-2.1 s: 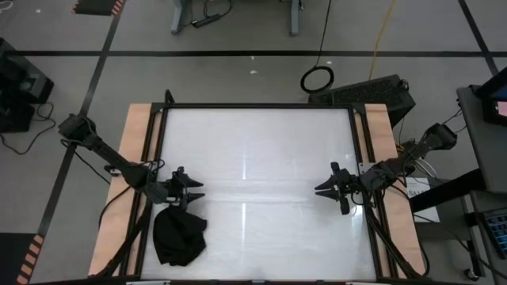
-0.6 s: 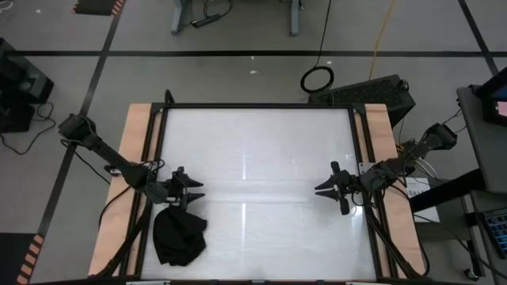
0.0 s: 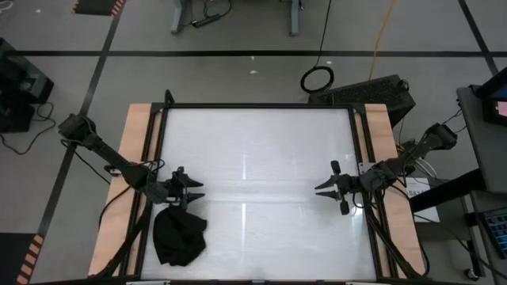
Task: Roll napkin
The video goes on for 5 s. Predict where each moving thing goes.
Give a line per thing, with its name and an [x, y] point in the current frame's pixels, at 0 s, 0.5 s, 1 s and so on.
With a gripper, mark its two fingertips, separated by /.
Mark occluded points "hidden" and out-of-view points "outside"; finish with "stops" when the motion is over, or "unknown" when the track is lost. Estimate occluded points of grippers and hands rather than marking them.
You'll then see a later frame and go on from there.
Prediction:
robot's right gripper: [315, 194]/[314, 190] [315, 192]/[314, 188] [326, 179]/[325, 175] [327, 172]/[326, 166] [282, 194]/[282, 177] [248, 220]/[244, 201] [221, 235]/[218, 217] [205, 225]/[203, 209] [194, 229]/[192, 214] [195, 229]/[195, 229] [205, 219]/[205, 219]

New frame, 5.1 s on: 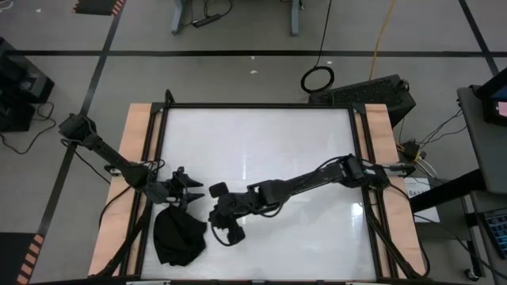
black cloth napkin: [179, 234] [179, 234] [179, 234] [179, 234] [179, 234] [182, 234] [202, 226] [216, 220] [226, 215] [234, 211] [241, 209]
robot's left gripper: [204, 186]/[205, 195] [204, 186]/[205, 196] [204, 186]/[205, 196] [205, 186]/[206, 195] [205, 185]/[206, 195] [204, 199]/[203, 208] [206, 194]/[205, 203] [209, 189]/[208, 199] [214, 194]/[213, 204] [224, 191]/[224, 202] [242, 180]/[242, 191]
robot's right gripper: [209, 219]/[209, 219] [202, 231]/[201, 223] [193, 228]/[191, 214] [192, 229]/[191, 228] [197, 225]/[197, 225] [208, 216]/[208, 216] [244, 206]/[244, 206] [263, 198]/[263, 198] [278, 192]/[278, 192] [281, 181]/[281, 181] [288, 184]/[288, 184]

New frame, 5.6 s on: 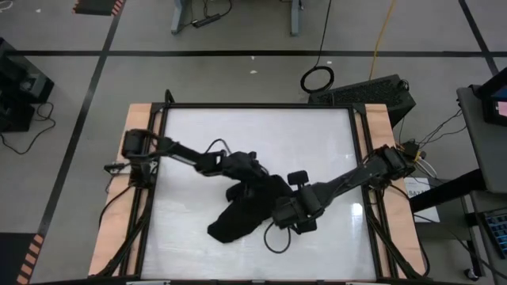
black cloth napkin: [250, 206] [248, 202] [246, 198] [245, 196] [245, 196] [246, 175] [249, 151] [262, 143] [270, 174] stops
robot's left gripper: [268, 174]/[268, 184] [268, 179]/[268, 180] [256, 167]/[256, 167] [250, 168]/[250, 168] [248, 168]/[248, 168] [247, 160]/[247, 160] [238, 101]/[238, 101] [229, 161]/[228, 168] [238, 179]/[236, 191] [237, 159]/[237, 170] [227, 167]/[226, 175]
robot's right gripper: [298, 199]/[298, 199] [291, 209]/[291, 209] [290, 210]/[292, 200] [286, 204]/[291, 194] [278, 194]/[283, 186] [277, 191]/[277, 190] [293, 136]/[293, 136] [291, 191]/[291, 191] [291, 227]/[292, 217] [294, 237]/[294, 227] [295, 237]/[295, 227]

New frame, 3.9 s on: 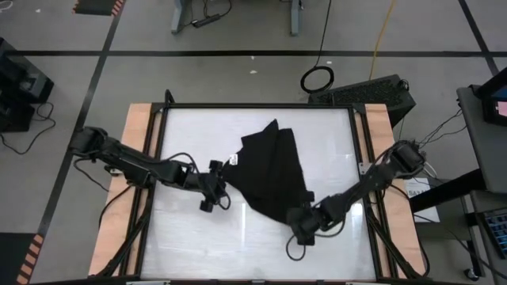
black cloth napkin: [270, 174] [270, 175] [270, 176] [271, 176] [271, 177] [270, 175] [269, 176] [264, 172] [257, 149] [258, 114] [264, 123]
robot's left gripper: [231, 181]/[229, 193] [239, 161]/[238, 173] [228, 165]/[226, 175] [226, 176]/[225, 177] [226, 175]/[226, 176] [223, 168]/[223, 168] [222, 172]/[222, 172] [218, 159]/[218, 159] [198, 101]/[198, 101] [202, 66]/[202, 66] [203, 109]/[203, 109]
robot's right gripper: [294, 224]/[294, 215] [293, 236]/[293, 225] [295, 237]/[295, 227] [295, 233]/[296, 224] [302, 230]/[302, 221] [308, 229]/[309, 219] [306, 232]/[307, 225] [308, 219]/[308, 219] [325, 154]/[325, 154] [343, 97]/[343, 97] [324, 132]/[324, 132]

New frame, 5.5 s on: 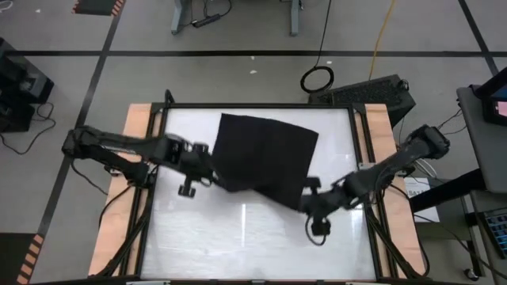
black cloth napkin: [262, 160] [256, 183] [255, 189] [255, 189] [255, 189] [255, 189] [255, 189] [255, 189] [266, 189] [279, 188] [279, 188]
robot's left gripper: [206, 176]/[206, 176] [203, 202]/[203, 202] [203, 202]/[199, 214] [220, 208]/[215, 224] [241, 199]/[241, 214] [237, 192]/[239, 206] [220, 188]/[220, 202] [194, 204]/[192, 219] [217, 222]/[214, 237] [245, 225]/[239, 241] [246, 169]/[243, 182]
robot's right gripper: [299, 213]/[299, 213] [293, 244]/[293, 244] [292, 257]/[290, 249] [306, 224]/[305, 212] [303, 190]/[305, 180] [296, 185]/[299, 176] [283, 209]/[284, 199] [275, 239]/[274, 228] [294, 242]/[293, 231] [325, 220]/[325, 208] [300, 233]/[302, 222]

